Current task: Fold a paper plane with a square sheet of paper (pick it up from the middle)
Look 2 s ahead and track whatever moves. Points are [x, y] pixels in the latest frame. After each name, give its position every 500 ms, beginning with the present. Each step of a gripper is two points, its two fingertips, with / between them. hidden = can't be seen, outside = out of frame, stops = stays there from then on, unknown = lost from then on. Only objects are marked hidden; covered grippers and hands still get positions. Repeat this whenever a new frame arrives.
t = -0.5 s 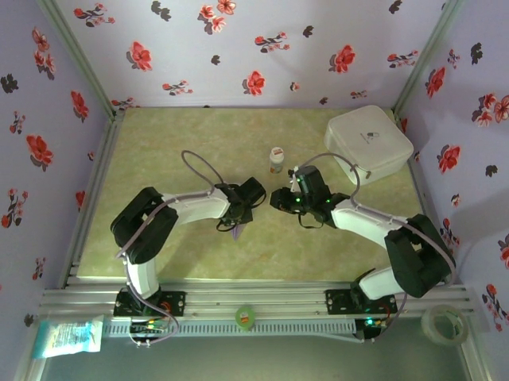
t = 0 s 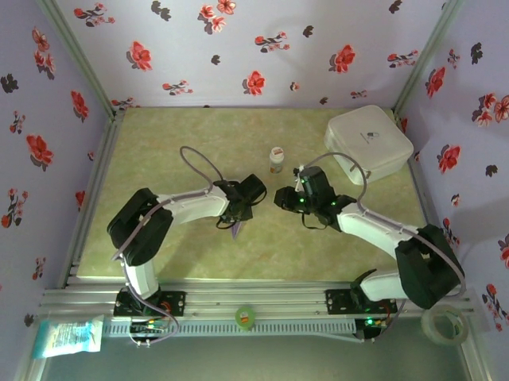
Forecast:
robot's left gripper: [231, 214]/[240, 213] [228, 200]/[240, 198] [155, 195]/[180, 187] [130, 195]/[159, 189] [140, 185]/[168, 183]
robot's right gripper: [276, 198]/[280, 199] [290, 190]/[298, 192] [329, 179]/[354, 181] [333, 181]/[357, 181] [342, 177]/[369, 181]

